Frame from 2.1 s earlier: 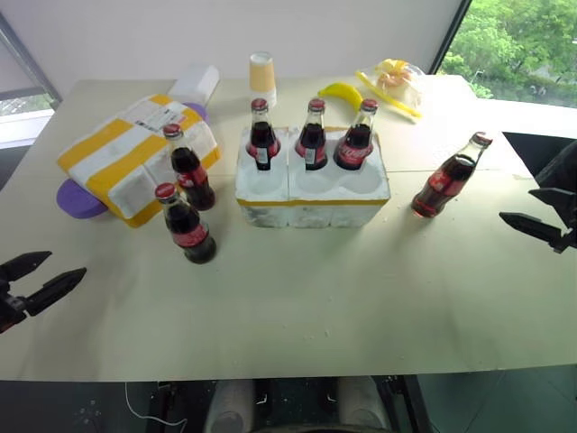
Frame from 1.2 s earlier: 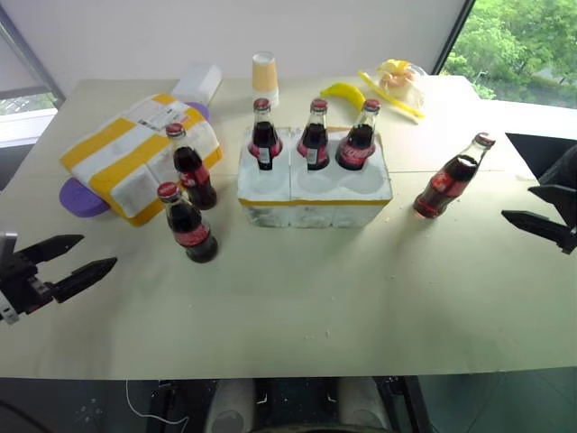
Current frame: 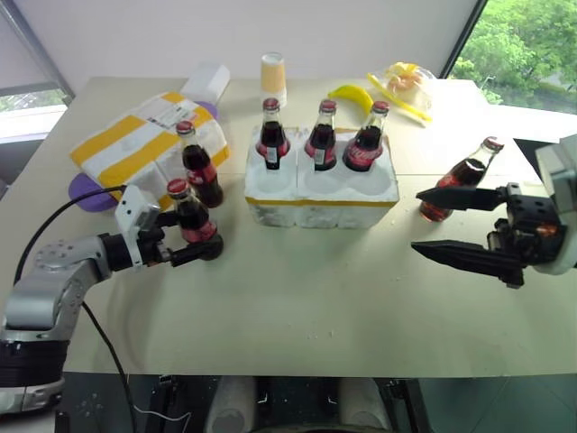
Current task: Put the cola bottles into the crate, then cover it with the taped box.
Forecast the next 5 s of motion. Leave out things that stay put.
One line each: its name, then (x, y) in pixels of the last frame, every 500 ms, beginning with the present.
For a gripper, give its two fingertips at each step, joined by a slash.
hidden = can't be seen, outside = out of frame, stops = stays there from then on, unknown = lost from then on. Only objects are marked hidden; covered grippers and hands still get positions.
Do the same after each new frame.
glass cola bottle: (196, 222) (197, 224) (228, 206) (280, 174) (332, 143) (324, 164) stops
glass cola bottle: (201, 167) (201, 167) (201, 167) (201, 167) (201, 167) (201, 167) (201, 167) (201, 167) (201, 167) (198, 165) (217, 153)
left gripper: (193, 214)/(217, 244) (202, 212)/(225, 237) (235, 196)/(255, 222) (288, 166)/(305, 193) (341, 136)/(355, 164) (333, 154)/(348, 187) (273, 164)/(297, 195) (184, 177)/(218, 197) (175, 168)/(212, 184) (189, 159)/(219, 172) (218, 149)/(242, 164)
right gripper: (416, 196)/(410, 244) (410, 194)/(403, 240) (408, 193)/(398, 237) (409, 193)/(395, 235) (410, 193)/(392, 233) (421, 185)/(398, 221) (415, 181)/(391, 217) (404, 178)/(384, 214) (402, 177)/(382, 213) (403, 176)/(383, 212) (408, 176)/(386, 212)

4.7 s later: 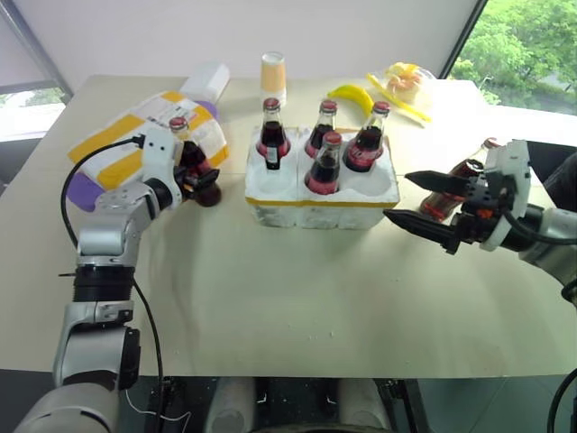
glass cola bottle: (196, 164) (231, 146) (267, 128) (275, 155) (268, 167) stops
glass cola bottle: (458, 183) (458, 183) (458, 183) (458, 183) (458, 183) (458, 183) (458, 183) (458, 183) (460, 181) (413, 147) (388, 146)
left gripper: (194, 159)/(220, 170) (234, 143)/(256, 161) (275, 127)/(292, 152) (278, 160)/(294, 183) (246, 138)/(269, 166) (252, 188)/(268, 228) (259, 185)/(275, 227) (265, 183)/(282, 226) (268, 185)/(285, 229) (274, 187)/(289, 232) (275, 187)/(290, 231)
right gripper: (404, 175)/(383, 211) (411, 177)/(388, 212) (417, 179)/(392, 213) (417, 180)/(391, 213) (427, 181)/(399, 212) (483, 198)/(442, 206) (477, 186)/(439, 192) (471, 176)/(436, 180) (461, 174)/(433, 180) (405, 145)/(377, 154) (377, 148)/(350, 159)

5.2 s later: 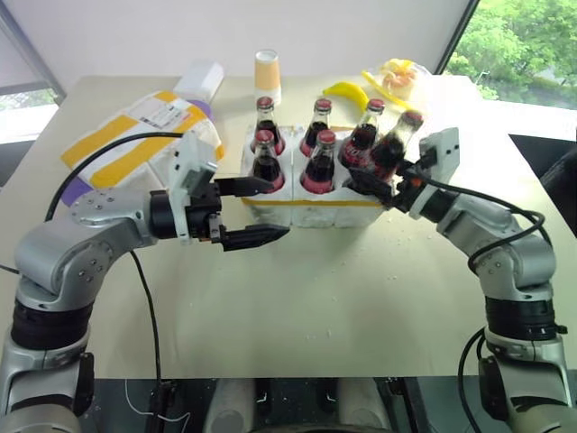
glass cola bottle: (383, 155) (371, 169) (371, 169) (371, 169) (371, 169) (371, 169) (371, 169) (371, 169) (371, 169) hidden hidden
yellow-taped foam box with purple handles: (143, 155) (143, 155) (143, 155) (143, 155) (143, 155) (143, 155) (143, 103) (211, 49) (317, 77) (321, 105) (326, 132)
left gripper: (274, 186)/(290, 229) (245, 171)/(269, 212) (65, 221)/(105, 266) (44, 193)/(78, 242) (73, 180)/(94, 211) (88, 177)/(103, 198) (78, 130)/(86, 141) (117, 65)/(124, 79) (201, 74)/(208, 95) (202, 95)/(214, 128) (203, 116)/(221, 161)
right gripper: (372, 158)/(347, 170) (409, 142)/(371, 163) (433, 128)/(409, 165) (411, 124)/(393, 162) (410, 117)/(390, 157) (415, 115)/(392, 155) (424, 124)/(401, 164) (433, 135)/(410, 173) (443, 140)/(419, 177) (449, 138)/(424, 175) (455, 137)/(428, 173)

